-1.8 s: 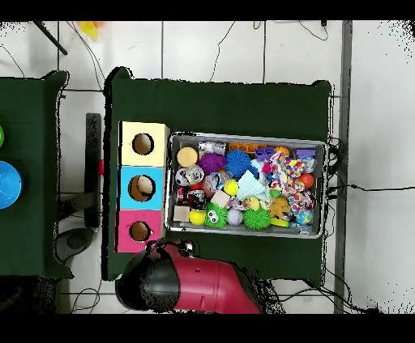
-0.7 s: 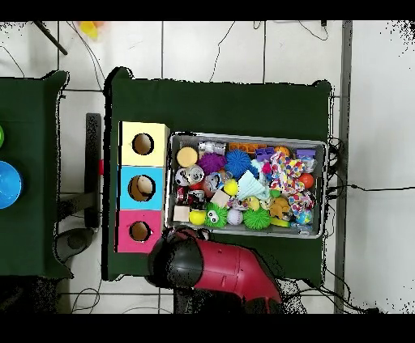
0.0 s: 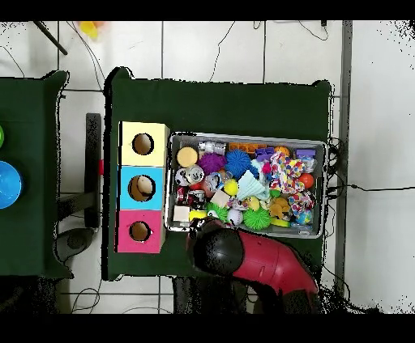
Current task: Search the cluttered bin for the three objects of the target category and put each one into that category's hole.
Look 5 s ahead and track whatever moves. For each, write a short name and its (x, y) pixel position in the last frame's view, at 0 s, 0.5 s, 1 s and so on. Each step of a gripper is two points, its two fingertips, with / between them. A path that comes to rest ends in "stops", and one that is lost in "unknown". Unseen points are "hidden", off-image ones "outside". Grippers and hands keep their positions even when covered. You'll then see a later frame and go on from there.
gripper: (206, 222)/(220, 224) (222, 215)/(236, 217) (242, 205)/(255, 207) (257, 194)/(270, 195) (267, 176)/(280, 178) (280, 154)/(292, 156) (281, 152)/(294, 154) (280, 152)/(292, 153) (276, 155)/(289, 157) (271, 159)/(283, 160) (267, 164)/(279, 164)

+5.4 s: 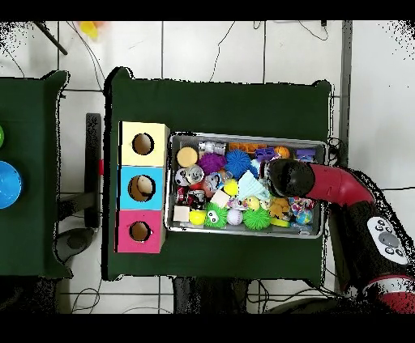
multicolored polka-dot cloth: hidden hidden hidden hidden (274, 162) (264, 149) (259, 135) stops
gripper: (266, 166)/(278, 167) (272, 167)/(274, 167) (274, 166)/(274, 166) (273, 165)/(273, 165) (262, 159)/(262, 159) (245, 158)/(254, 158) (237, 162)/(251, 162) (236, 165)/(250, 165) (237, 166)/(250, 166) (244, 163)/(257, 164) (252, 150)/(265, 151)

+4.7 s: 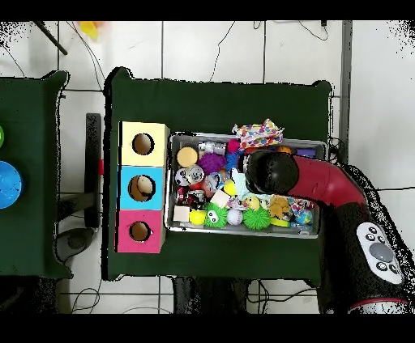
gripper: (247, 158)/(261, 158) (254, 146)/(267, 147) (255, 139)/(268, 140) (249, 137)/(263, 138) (248, 137)/(261, 138) (248, 136)/(261, 137) (246, 136)/(258, 136) (244, 137)/(255, 138) (248, 137)/(248, 137) (248, 136)/(248, 136) (250, 133)/(250, 133)

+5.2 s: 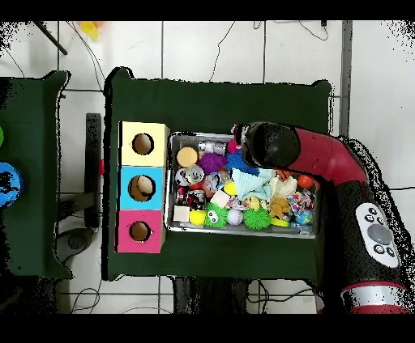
gripper: (252, 130)/(252, 130) (247, 128)/(257, 129) (244, 128)/(258, 129) (238, 132)/(251, 133) (236, 134)/(249, 135) (240, 136)/(252, 138) (243, 135)/(256, 137) (249, 136)/(250, 136) (250, 134)/(250, 134) (244, 133)/(256, 135) (243, 134)/(256, 135)

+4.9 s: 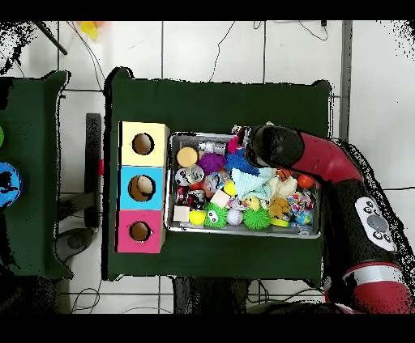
multicolored polka-dot cloth: (259, 135) (259, 135) (258, 136) (255, 134) (249, 124) (248, 115) (249, 116) (238, 129) (223, 142) (206, 150) (192, 159)
gripper: (244, 133)/(256, 135) (241, 136)/(253, 137) (242, 137)/(242, 137) (241, 132)/(241, 132) (242, 126)/(242, 126) (241, 116)/(241, 116) (242, 122)/(242, 122) (230, 137)/(230, 137) (211, 152)/(211, 152) (194, 158)/(194, 158) (179, 167)/(179, 167)

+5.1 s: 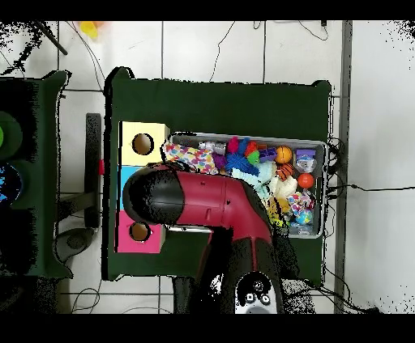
multicolored polka-dot cloth: (190, 160) (174, 169) (163, 173) (159, 172) (152, 163) (141, 158) (140, 150) (148, 141) (158, 130) stops
gripper: (177, 169)/(177, 169) (161, 179)/(161, 179) (148, 182)/(148, 182) (148, 167)/(148, 167) (139, 166)/(139, 166) (122, 169)/(122, 169) (122, 158)/(122, 158) (142, 138)/(142, 138) (158, 133)/(158, 133) (151, 137)/(151, 137) (143, 139)/(143, 139)

